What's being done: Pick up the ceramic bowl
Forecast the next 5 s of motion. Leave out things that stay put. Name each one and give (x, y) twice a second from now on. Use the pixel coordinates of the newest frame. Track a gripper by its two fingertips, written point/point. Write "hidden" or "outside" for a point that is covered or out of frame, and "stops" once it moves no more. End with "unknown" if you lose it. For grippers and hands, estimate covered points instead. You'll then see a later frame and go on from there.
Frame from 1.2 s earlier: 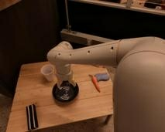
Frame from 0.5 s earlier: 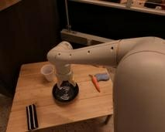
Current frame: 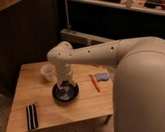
robot's right gripper: (58, 85)/(74, 84) (58, 85)/(74, 84) (60, 86)/(76, 85) (70, 92)/(85, 94) (85, 96)/(100, 102) (87, 95)/(102, 103) (81, 80)/(95, 87) (72, 71)/(85, 77) (74, 71)/(86, 76) (74, 72)/(86, 76) (75, 78)/(86, 83)

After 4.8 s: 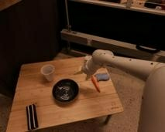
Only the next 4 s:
black ceramic bowl: (65, 91) (65, 91) (65, 91) (65, 91) (64, 91) (64, 91) (64, 90) (64, 87) (63, 83)
robot's right gripper: (74, 75)/(85, 80) (77, 80)/(87, 86) (76, 81)/(86, 86) (68, 84)/(79, 87) (66, 87)/(77, 90) (66, 89)/(77, 91) (68, 90)/(76, 92) (73, 91)/(73, 91) (76, 84)/(76, 84)

